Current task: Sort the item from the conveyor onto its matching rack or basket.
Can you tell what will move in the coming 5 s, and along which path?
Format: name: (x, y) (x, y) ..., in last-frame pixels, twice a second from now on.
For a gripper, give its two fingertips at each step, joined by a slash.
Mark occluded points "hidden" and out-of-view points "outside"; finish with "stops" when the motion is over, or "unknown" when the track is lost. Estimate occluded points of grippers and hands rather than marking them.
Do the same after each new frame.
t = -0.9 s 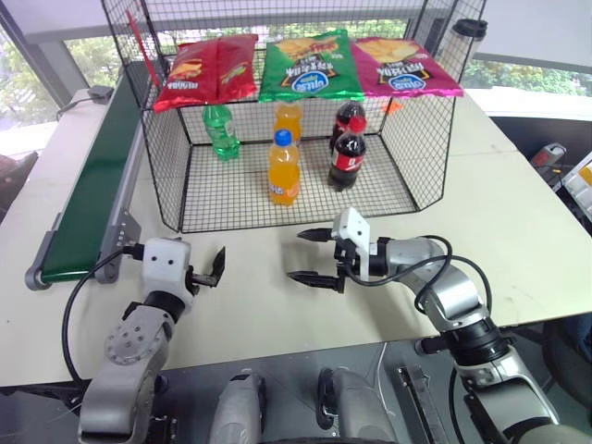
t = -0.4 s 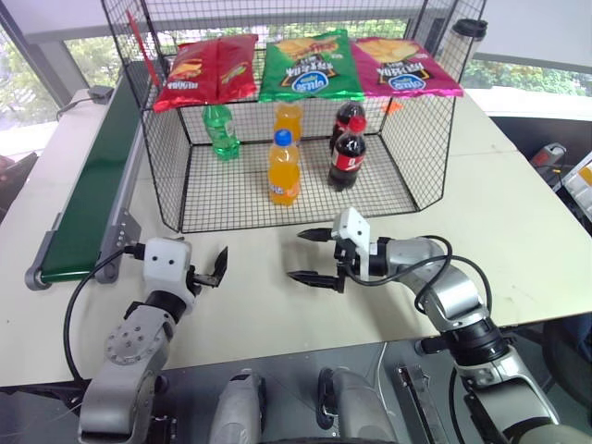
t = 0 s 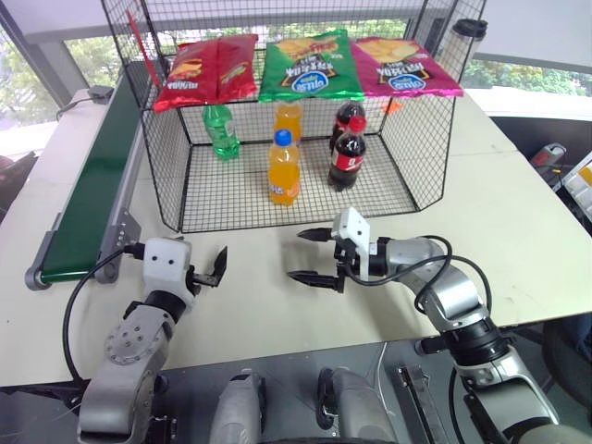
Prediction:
green soda bottle with yellow cap: hidden hidden (112, 71) (110, 82) (101, 107) (87, 138) (69, 178) (47, 221) (45, 215) (115, 190) (193, 175)
left gripper: (165, 246)/(227, 245) (163, 243)/(224, 243) (148, 221)/(206, 225) (101, 215)/(162, 217) (42, 229)/(103, 220) (27, 235)/(89, 224) (31, 233)/(92, 224) (33, 230)/(93, 222) (40, 214)/(96, 205) (108, 192)/(162, 188) (181, 181)/(226, 181)
right gripper: (297, 235)/(287, 274) (297, 235)/(286, 274) (296, 234)/(285, 273) (293, 232)/(282, 272) (283, 226)/(273, 268) (282, 225)/(271, 267) (283, 224)/(273, 267) (284, 224)/(274, 267) (285, 225)/(274, 268) (289, 220)/(275, 261) (298, 216)/(283, 255)

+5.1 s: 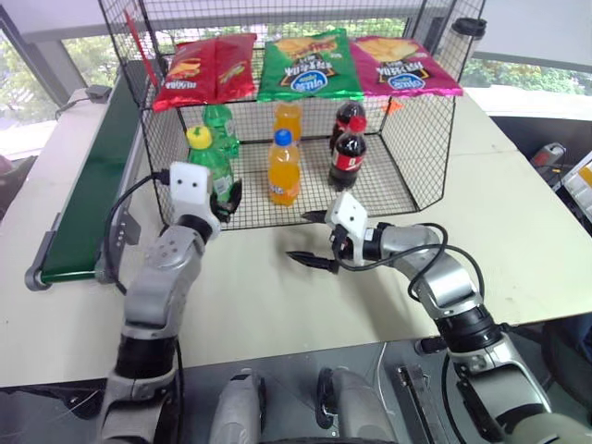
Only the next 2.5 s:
left gripper: (199, 179)/(240, 179) (206, 180)/(243, 180) (195, 176)/(249, 177) (185, 177)/(243, 175) (177, 191)/(237, 191) (170, 212)/(232, 212)

